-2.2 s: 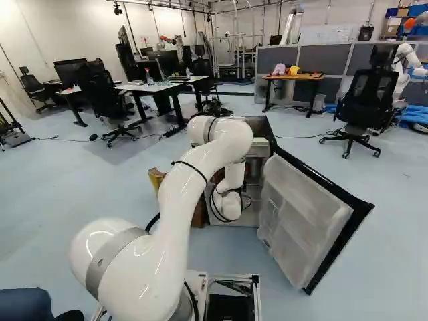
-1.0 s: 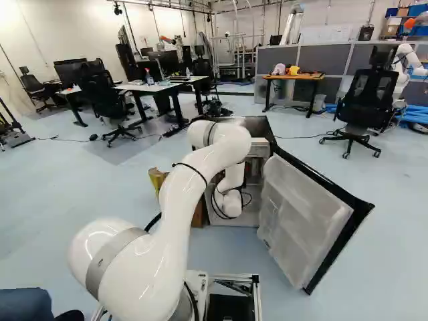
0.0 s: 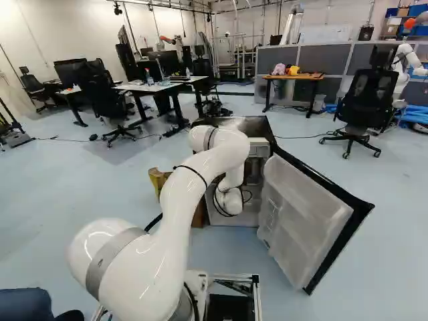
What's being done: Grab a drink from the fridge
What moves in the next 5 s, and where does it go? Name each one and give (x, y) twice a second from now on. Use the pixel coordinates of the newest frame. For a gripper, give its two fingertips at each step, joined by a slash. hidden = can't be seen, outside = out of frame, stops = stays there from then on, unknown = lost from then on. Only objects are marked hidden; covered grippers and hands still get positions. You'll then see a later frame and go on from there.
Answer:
black two-finger gripper: (223, 178)/(246, 178) (226, 177)/(244, 177) (229, 177)/(241, 177) (230, 177)/(239, 177) (229, 178)/(238, 178) (228, 179)/(238, 179) (228, 180)/(237, 180) (227, 181)/(237, 181) (225, 181)/(236, 181) (224, 178)/(235, 178) (223, 174)/(235, 174)

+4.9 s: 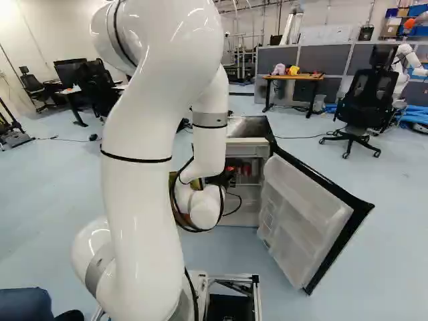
red soda can: (229, 176) (228, 172) (227, 168) (226, 163) (225, 158) (224, 151) (224, 143) (223, 135) (222, 130) (221, 124) (221, 124)
black two-finger gripper: (223, 175)/(235, 175) (222, 171)/(234, 171) (221, 167)/(233, 167) (220, 163)/(232, 163) (219, 158)/(232, 158) (218, 150)/(231, 150) (218, 143)/(231, 143) (217, 135)/(230, 135) (216, 129)/(229, 129) (215, 124)/(228, 124) (215, 123)/(228, 123)

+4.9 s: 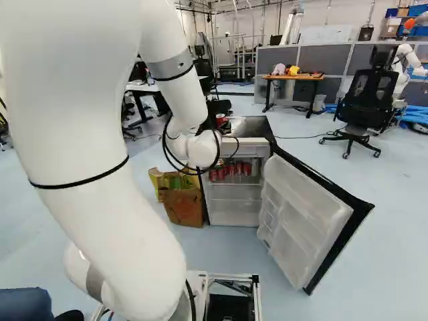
black two-finger gripper: (215, 123)/(228, 123) (216, 123)/(229, 123) (218, 123)/(230, 123) (220, 124)/(232, 124) (219, 124)/(234, 124) (213, 125)/(241, 125) (213, 127)/(241, 128) (219, 131)/(248, 135) (225, 134)/(254, 141) (234, 136)/(262, 145) (246, 135)/(274, 146)

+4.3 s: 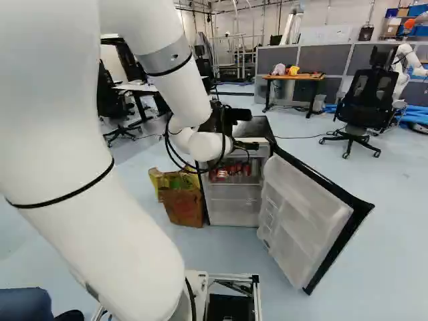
black two-finger gripper: (229, 136)/(257, 145) (241, 136)/(269, 146) (253, 135)/(281, 147) (262, 136)/(292, 148) (271, 138)/(304, 150) (278, 142)/(315, 154) (286, 146)/(326, 160) (296, 147)/(335, 163) (306, 149)/(345, 166) (310, 152)/(348, 170) (312, 155)/(350, 174)

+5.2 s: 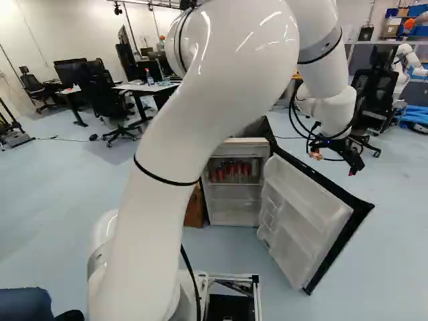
black fridge door with white lining: (308, 218) (308, 218) (308, 218) (308, 218) (308, 218) (308, 218) (304, 220) (301, 221) (291, 223) (278, 224) (263, 224)
black two-finger gripper: (313, 156)/(350, 175) (314, 160)/(349, 179) (315, 163)/(348, 182) (315, 166)/(347, 185) (314, 167)/(347, 188) (311, 168)/(344, 190) (305, 168)/(338, 191) (299, 168)/(332, 193) (293, 169)/(326, 194) (286, 170)/(320, 195) (279, 172)/(313, 197)

